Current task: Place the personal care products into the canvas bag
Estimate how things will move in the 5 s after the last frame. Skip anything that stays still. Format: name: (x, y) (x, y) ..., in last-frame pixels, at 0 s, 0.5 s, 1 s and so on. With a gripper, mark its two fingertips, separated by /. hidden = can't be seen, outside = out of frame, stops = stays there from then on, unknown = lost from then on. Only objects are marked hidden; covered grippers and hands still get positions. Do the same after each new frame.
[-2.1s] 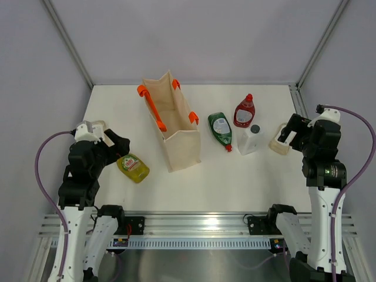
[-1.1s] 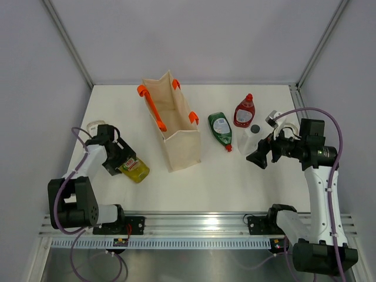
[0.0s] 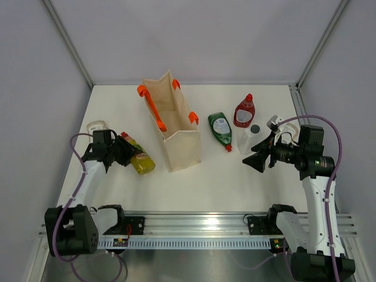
yellow dish soap bottle: (139, 156) (145, 120) (168, 96) (173, 125) stops
green dish soap bottle: (221, 130) (221, 130) (221, 130) (221, 130) (221, 130) (221, 130) (220, 129) (219, 129) (221, 131) (223, 96) (182, 93)
red dish soap bottle: (244, 113) (244, 113) (244, 113) (244, 113) (244, 113) (245, 113) (245, 113) (246, 113) (251, 113) stops
robot's left gripper: (137, 156)/(140, 151) (133, 109)/(135, 104) (167, 97)/(173, 93) (168, 111)/(183, 102) (152, 104)/(172, 99) (126, 153)/(145, 145) (129, 159)/(146, 150) (131, 160)/(147, 151) (132, 160)/(148, 151) (130, 159)/(147, 150) (123, 162)/(140, 153)
robot's right gripper: (243, 160)/(251, 149) (243, 159)/(251, 149) (243, 157)/(252, 147) (240, 150)/(249, 144) (215, 130)/(231, 121) (214, 133)/(231, 126) (211, 134)/(226, 127) (216, 130)/(220, 128) (215, 134)/(219, 135) (222, 92)/(225, 92) (161, 96)/(166, 94)

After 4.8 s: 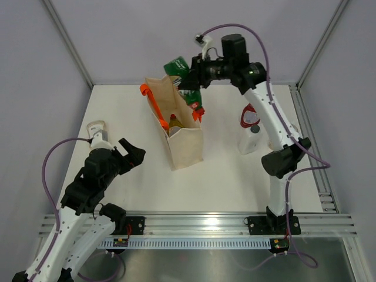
green dish soap bottle: (184, 84) (176, 114) (185, 116) stops
clear amber soap bottle: (99, 136) (99, 136) (99, 136) (99, 136) (105, 139) (128, 140) (147, 141) (151, 140) (153, 139) (156, 136) (157, 136)
canvas bag with orange handles: (176, 122) (176, 122) (183, 118) stops
robot's left gripper: (127, 159)/(144, 150) (117, 158)/(136, 148) (96, 146)/(114, 134) (91, 132)/(109, 125) (91, 140)/(107, 138) (125, 140)/(137, 132) (145, 143)/(150, 133) (146, 144)/(149, 132) (145, 138)/(145, 128) (141, 144)/(147, 133) (141, 134)/(155, 125)
robot's right gripper: (180, 86)/(183, 83) (166, 111)/(181, 104) (192, 95)/(202, 78) (224, 139)/(232, 129) (235, 134)/(242, 125) (243, 134)/(251, 125) (243, 135)/(252, 125) (243, 136)/(251, 127) stops

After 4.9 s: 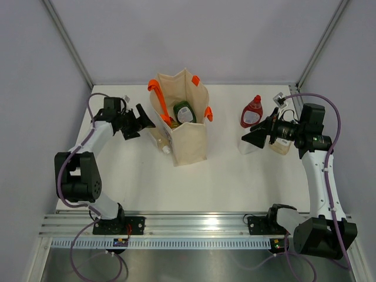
clear amber soap bottle: (157, 136) (157, 136) (149, 142) (150, 121) (165, 91) (180, 109) (185, 118) stops
white bottle with dark cap: (249, 140) (249, 140) (249, 140) (249, 140) (249, 140) (249, 140) (249, 140) (249, 140) (246, 141) (241, 143) (239, 148)
robot's left gripper: (140, 135)/(154, 126) (142, 139)/(159, 131) (147, 144)/(154, 139) (141, 134)/(146, 129) (168, 81)/(174, 77) (173, 97)/(189, 91) (145, 91)/(166, 92) (131, 138)/(151, 139) (130, 148)/(149, 147) (133, 150)/(151, 150) (135, 151)/(153, 151)
robot's right gripper: (243, 137)/(251, 129) (243, 136)/(251, 129) (243, 137)/(252, 129) (243, 139)/(252, 131) (244, 137)/(254, 130) (248, 140)/(260, 131) (251, 136)/(267, 130) (247, 135)/(266, 130) (242, 138)/(257, 128) (236, 139)/(248, 129) (237, 142)/(248, 134)

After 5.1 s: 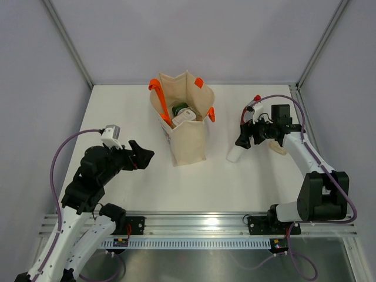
white bottle with dark cap: (239, 149) (242, 151) (241, 143) (234, 101) (195, 101) (193, 116) hidden hidden hidden hidden hidden
robot's left gripper: (135, 151)/(153, 152) (137, 152)/(154, 152) (140, 155)/(157, 155) (142, 156)/(158, 156) (144, 154)/(160, 152) (143, 154)/(159, 151) (135, 159)/(151, 159) (137, 162)/(152, 160) (138, 161)/(153, 160) (144, 157)/(159, 154) (146, 155)/(161, 152)
robot's right gripper: (236, 143)/(248, 135) (239, 144)/(251, 136) (242, 134)/(257, 132) (241, 89)/(254, 92) (190, 81)/(202, 77) (187, 98)/(198, 84) (258, 103)/(273, 95) (256, 120)/(270, 111) (257, 117)/(268, 104) (254, 110)/(264, 99) (244, 109)/(249, 104)

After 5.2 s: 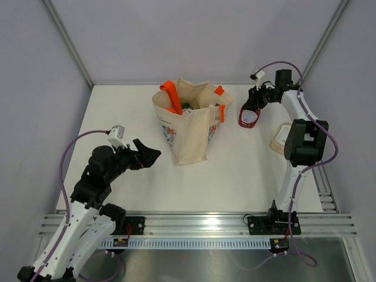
red dish soap bottle: (250, 113) (250, 120) (242, 103) (213, 80) hidden hidden hidden hidden hidden hidden hidden
clear amber soap bottle: (284, 138) (284, 138) (284, 138) (284, 138) (284, 138) (284, 138) (284, 138) (283, 138) (283, 137) (280, 138) (269, 139)
robot's left gripper: (144, 153)/(160, 151) (141, 158)/(155, 157) (139, 161)/(152, 159) (143, 159)/(156, 155) (143, 159)/(156, 156) (140, 163)/(154, 163) (144, 168)/(156, 167) (146, 168)/(158, 167) (150, 166)/(162, 163) (155, 165)/(165, 164) (183, 176)/(193, 181)
robot's right gripper: (244, 108)/(248, 104) (249, 112)/(254, 113) (244, 92)/(248, 96) (222, 54)/(223, 57) (188, 97)/(194, 96) (215, 94)/(231, 86) (280, 127)/(300, 135) (279, 133)/(297, 140) (277, 133)/(293, 140) (274, 132)/(289, 140) (265, 133)/(279, 140)

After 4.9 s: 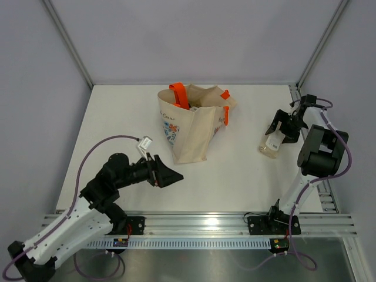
clear amber soap bottle: (274, 142) (256, 132) (252, 129) (252, 129) (252, 129) (251, 128) (248, 127) (250, 129) (253, 131) (253, 130) (250, 124)
robot's left gripper: (174, 172)/(183, 175) (211, 171)/(226, 180) (214, 166)/(231, 177) (203, 167)/(220, 178) (183, 167)/(201, 174) (183, 168)/(201, 175) (180, 169)/(198, 177) (176, 168)/(193, 175) (171, 168)/(188, 175) (168, 169)/(184, 176) (164, 165)/(181, 173)
robot's right gripper: (267, 134)/(281, 142) (267, 132)/(267, 132) (267, 128)/(273, 130) (254, 118)/(271, 124) (252, 120)/(267, 129) (247, 121)/(261, 130) (243, 122)/(259, 130) (240, 130)/(257, 135) (244, 137)/(258, 137) (247, 139)/(259, 140) (245, 123)/(252, 128)

